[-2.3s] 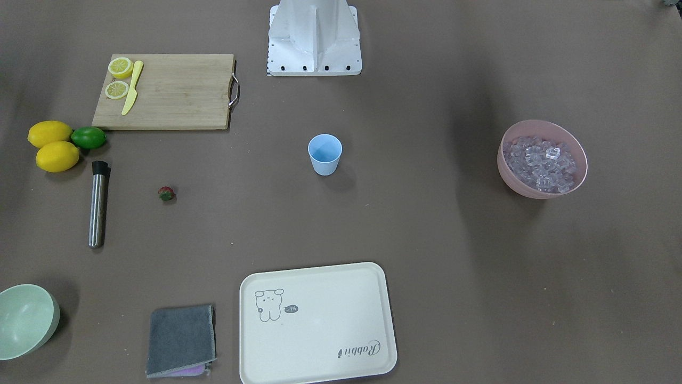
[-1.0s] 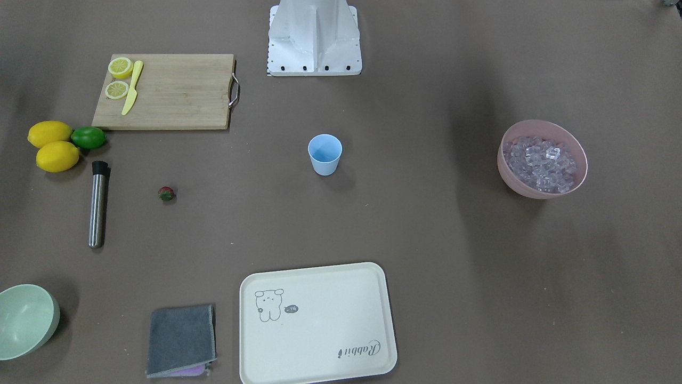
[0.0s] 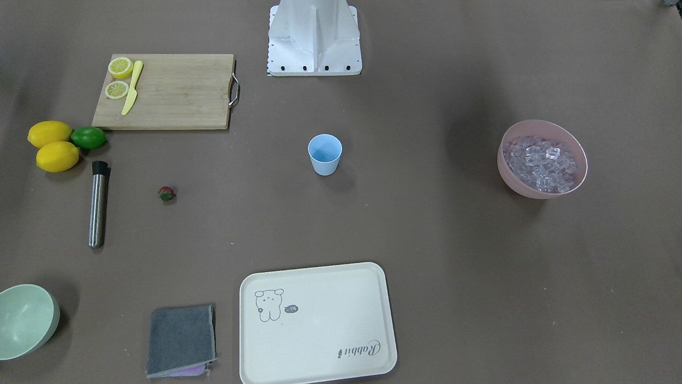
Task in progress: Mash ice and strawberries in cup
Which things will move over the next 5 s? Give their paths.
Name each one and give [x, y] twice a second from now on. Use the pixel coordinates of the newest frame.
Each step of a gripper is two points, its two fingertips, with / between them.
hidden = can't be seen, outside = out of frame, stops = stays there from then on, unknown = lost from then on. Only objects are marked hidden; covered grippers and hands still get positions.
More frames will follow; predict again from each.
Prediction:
robot's left gripper: outside outside/[661, 134] [652, 140]/[619, 146] [600, 145]/[570, 156] [563, 143]/[538, 158] [543, 142]/[518, 157] [539, 139]/[517, 155] [534, 141]/[518, 160] [536, 147]/[522, 164] [535, 152]/[529, 159] [537, 144]/[532, 152]

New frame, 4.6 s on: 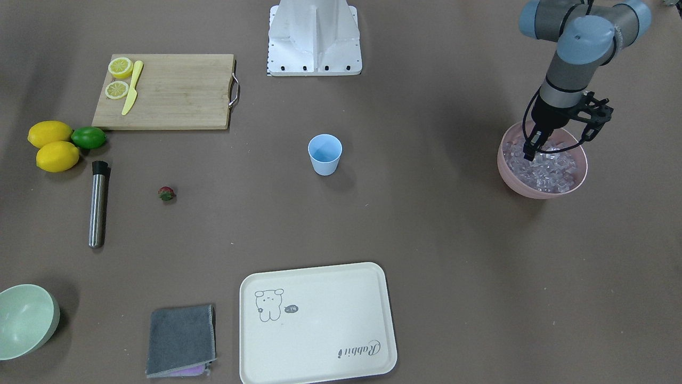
clear ice cube: [529, 158] [525, 151] [437, 148] [385, 144] [341, 140] [334, 145] [330, 152] [327, 157] stops
robot's left gripper: [535, 151]/[529, 158] [533, 144]/[527, 152] [446, 146]/[438, 154] [367, 141]/[356, 145] [342, 145]/[331, 148] [341, 143]/[317, 149] [384, 137]/[347, 141] [485, 139]/[444, 135] [549, 146]/[509, 137] [577, 158]/[540, 147] [577, 160]/[544, 152]

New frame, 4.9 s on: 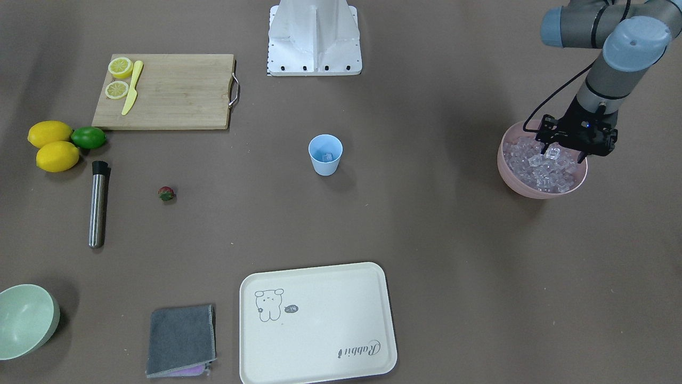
clear ice cube: [553, 154] [553, 154] [553, 154] [553, 153] [552, 153] [551, 153] [517, 152] [455, 150] [398, 149] [352, 147] [327, 148]
robot's left gripper: [578, 161]/[543, 152] [575, 158]/[543, 153] [570, 156]/[540, 152] [566, 154]/[539, 151] [562, 154]/[541, 151] [556, 153]/[546, 152] [552, 143]/[542, 142] [502, 144]/[491, 142] [389, 145]/[378, 144] [339, 143]/[328, 142] [339, 143]/[320, 141]

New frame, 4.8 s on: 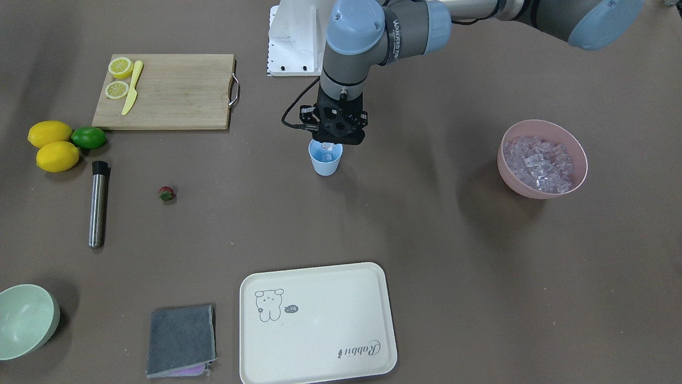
robot's left gripper: [334, 142]/[324, 142] [343, 142]/[316, 140] [406, 155]/[377, 151] [504, 154]/[474, 155] [530, 142]/[507, 155] [541, 142]/[526, 159] [548, 147]/[537, 163] [540, 148]/[530, 165] [535, 149]/[526, 164] stops

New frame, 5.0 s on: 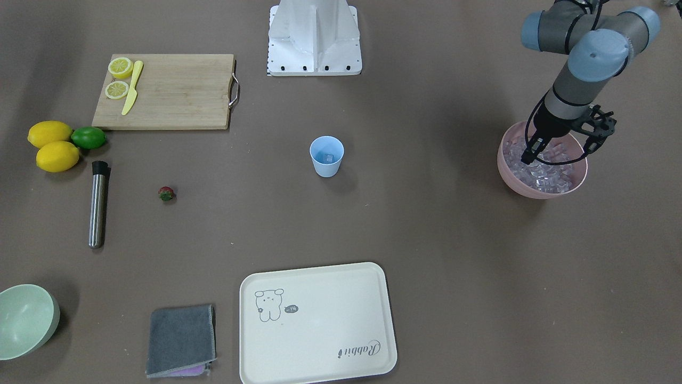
clear ice cube: [532, 162] [532, 162] [532, 162] [532, 162] [532, 162] [531, 163] [531, 163] [523, 162] [506, 160] [489, 157] [446, 157]
robot's left gripper: [533, 152]/[526, 162] [535, 153]/[528, 162] [533, 158]/[533, 158] [538, 153]/[533, 160] [542, 150]/[531, 163] [541, 151]/[531, 164] [539, 152]/[529, 164] [536, 155]/[530, 163] [534, 154]/[529, 160] [509, 146]/[503, 152] [419, 146]/[411, 150]

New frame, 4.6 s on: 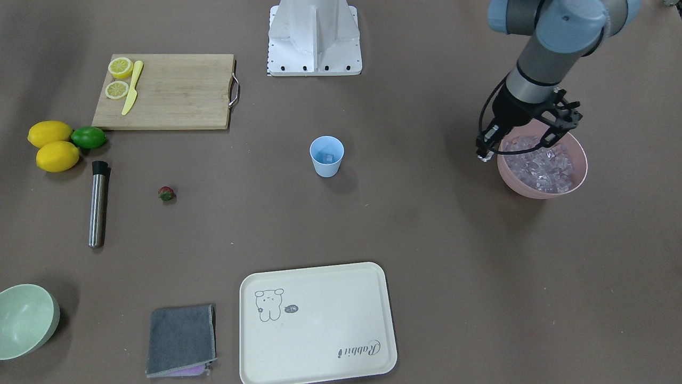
clear ice cube: [485, 157] [432, 157] [378, 158] [325, 158] stops
robot's left gripper: [491, 149]/[485, 155] [397, 144]/[389, 148] [345, 143]/[336, 146] [340, 137]/[321, 143] [371, 137]/[332, 142] [462, 163]/[421, 162] [560, 174]/[517, 170] [620, 176]/[573, 174] [638, 175]/[591, 173] stops
robot's right gripper: outside outside outside outside outside outside [82, 166]/[39, 177] [158, 189]/[120, 198] [181, 188]/[149, 197] [185, 187]/[156, 195] [187, 189]/[161, 196]

